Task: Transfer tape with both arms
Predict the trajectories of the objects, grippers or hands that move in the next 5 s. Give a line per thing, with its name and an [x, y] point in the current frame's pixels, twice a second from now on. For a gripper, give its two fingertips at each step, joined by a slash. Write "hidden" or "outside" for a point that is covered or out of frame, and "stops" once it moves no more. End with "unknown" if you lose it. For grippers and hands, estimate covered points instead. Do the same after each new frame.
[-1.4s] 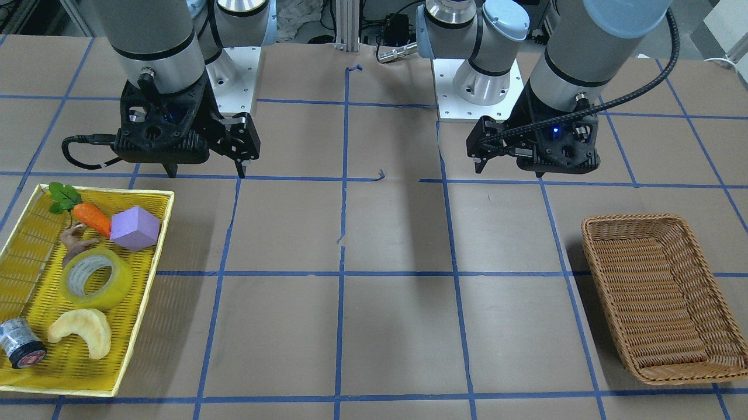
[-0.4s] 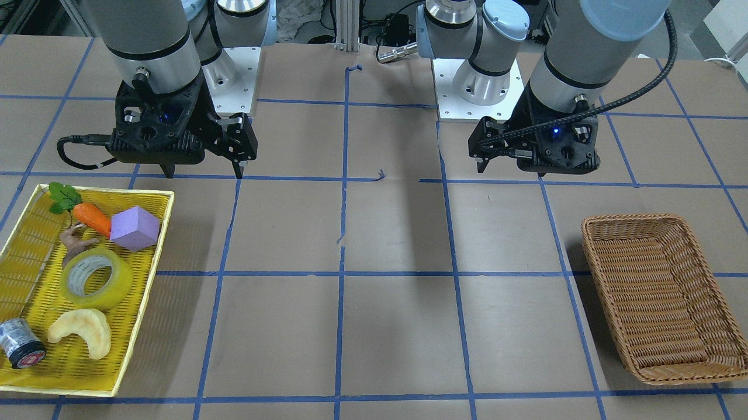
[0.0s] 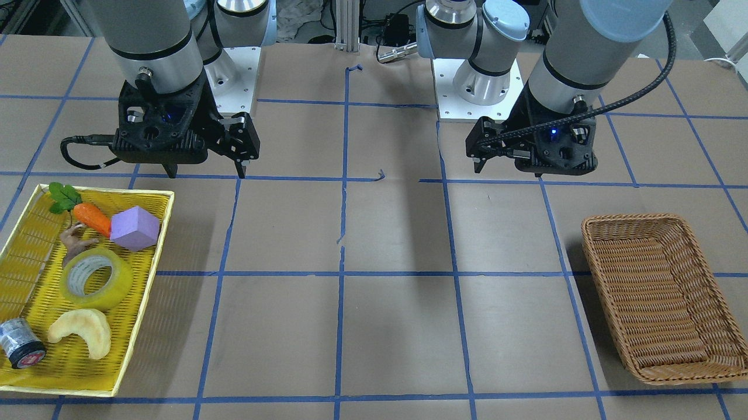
yellow tape roll: [96, 279] [96, 279] [96, 279] [96, 279] [96, 279] [97, 279] [95, 283] [91, 290] [205, 292] [295, 300] [325, 324]
robot's left gripper: [532, 173]/[478, 169] [530, 173]/[476, 169] [530, 173]/[476, 169] [530, 173]/[476, 169] [530, 173]/[476, 169] [530, 173]/[476, 170] [529, 174]/[476, 170] [530, 174]/[476, 170] [532, 174]/[478, 170] [534, 174]/[480, 171] [548, 176]/[493, 173]
robot's right gripper: [241, 174]/[178, 173] [221, 182]/[158, 182] [152, 223]/[90, 228] [102, 261]/[46, 273] [91, 272]/[45, 285] [89, 274]/[60, 283] [72, 281]/[61, 284] [67, 293]/[55, 296] [192, 294]/[180, 295] [285, 302]/[275, 302] [314, 326]/[303, 326]

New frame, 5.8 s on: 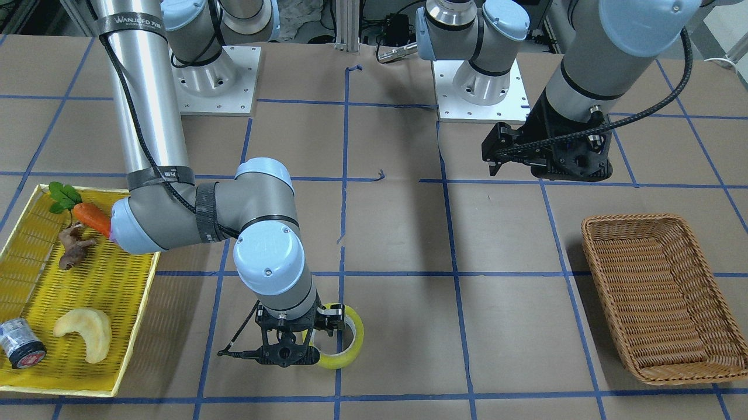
yellow tape roll: [333, 335] [333, 335] [333, 335] [333, 335] [333, 335] [333, 335] [335, 334] [358, 329] [380, 324] [441, 311] [592, 280]
robot's left gripper: [546, 176]/[493, 172] [542, 176]/[488, 172] [519, 197]/[465, 193] [468, 246]/[414, 243] [421, 298]/[371, 295] [392, 327]/[346, 323] [382, 336]/[339, 333] [374, 337]/[347, 335] [380, 328]/[369, 328] [477, 318]/[466, 317] [619, 285]/[607, 285]
robot's right gripper: [328, 329]/[291, 328] [310, 285]/[257, 287] [244, 199]/[183, 200] [224, 153]/[163, 154] stops

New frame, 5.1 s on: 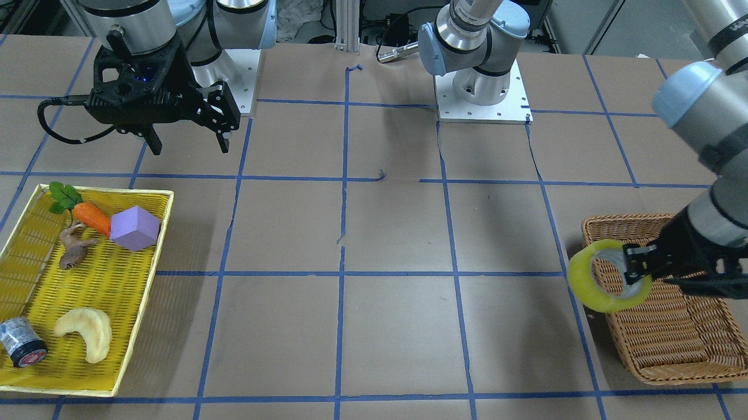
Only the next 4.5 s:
yellow tape roll: [608, 276] [625, 280] [643, 284] [652, 286] stops
robot's left gripper: [632, 282]/[620, 281] [701, 261]/[689, 260] [685, 283]/[675, 282] [680, 290]/[667, 289] [722, 288]/[678, 287] [681, 269]/[632, 270] [577, 226]/[526, 226] [535, 184]/[482, 181] [525, 172]/[471, 167] [525, 171]/[471, 166]

